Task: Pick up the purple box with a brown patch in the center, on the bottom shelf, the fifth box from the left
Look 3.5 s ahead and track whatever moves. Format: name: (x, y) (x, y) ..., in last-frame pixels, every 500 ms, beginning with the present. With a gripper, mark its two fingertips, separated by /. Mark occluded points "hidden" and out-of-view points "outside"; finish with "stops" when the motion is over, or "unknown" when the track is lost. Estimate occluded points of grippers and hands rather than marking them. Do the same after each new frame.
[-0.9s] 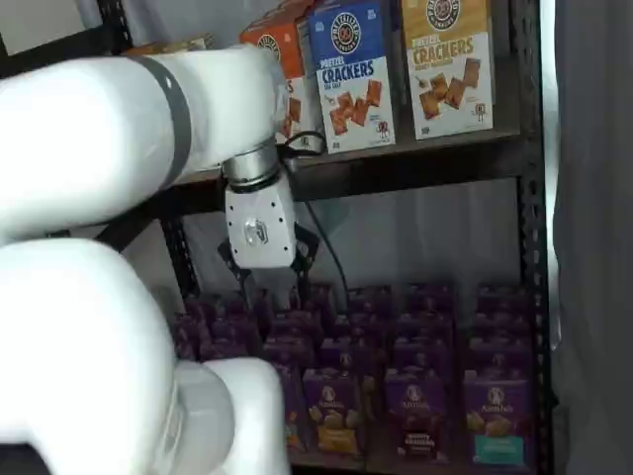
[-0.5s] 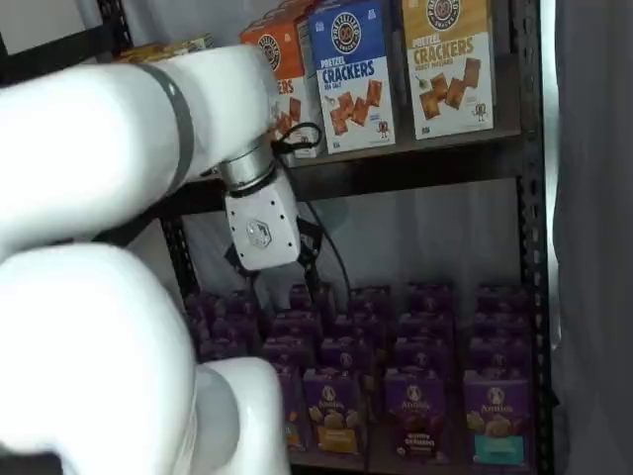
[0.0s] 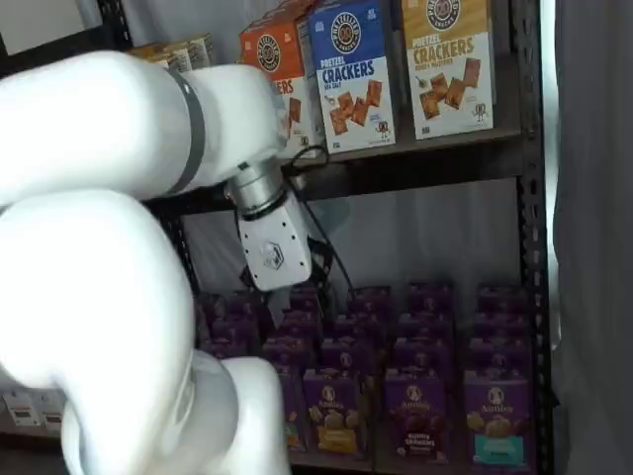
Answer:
gripper: (280, 318)/(326, 307) (292, 340)/(336, 330) (303, 358)/(347, 349) (313, 368)/(355, 363) (331, 373)/(372, 368) (348, 372)/(388, 370) (364, 374)/(402, 371) (378, 371)/(415, 368)

